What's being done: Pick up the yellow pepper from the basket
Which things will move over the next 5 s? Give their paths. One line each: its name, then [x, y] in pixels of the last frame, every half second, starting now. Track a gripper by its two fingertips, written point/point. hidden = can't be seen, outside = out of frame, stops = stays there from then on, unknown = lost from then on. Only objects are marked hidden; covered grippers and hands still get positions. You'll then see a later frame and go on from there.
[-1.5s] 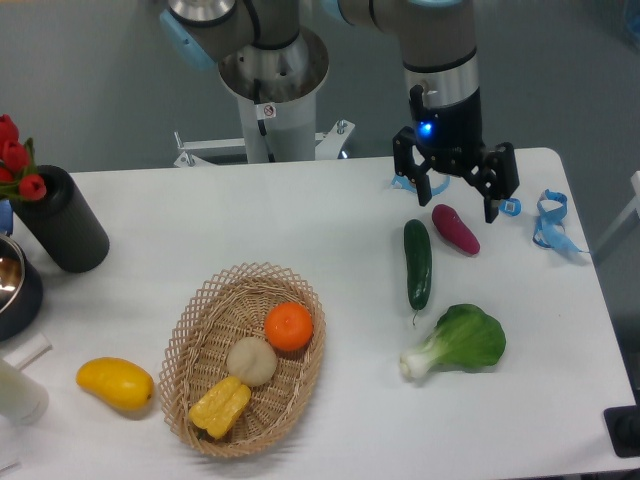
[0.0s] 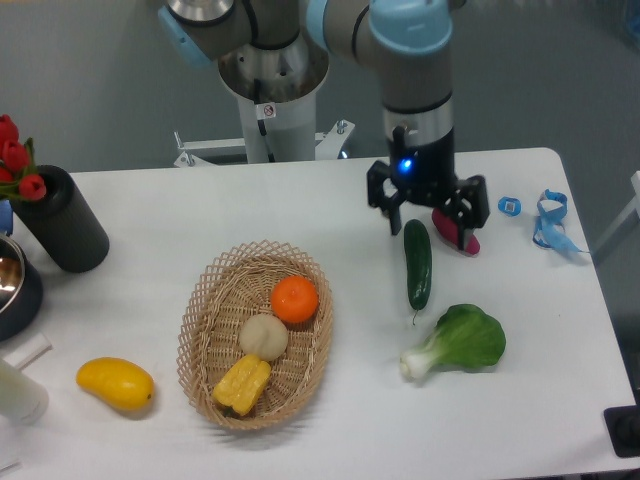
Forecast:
yellow bell pepper: [242, 385] [242, 385] [242, 385] [242, 385] [242, 385] [242, 385] [242, 385] [235, 385] [279, 376] [351, 349] [444, 309]
gripper: [464, 243]/[402, 230] [402, 292]/[338, 283] [337, 337]/[276, 324] [289, 361]/[234, 342] [277, 375]/[224, 354] [269, 380]/[218, 358] [269, 383]/[219, 361] [256, 381]/[233, 371] [270, 381]/[253, 374] [409, 341]/[390, 335] [498, 303]/[478, 297]

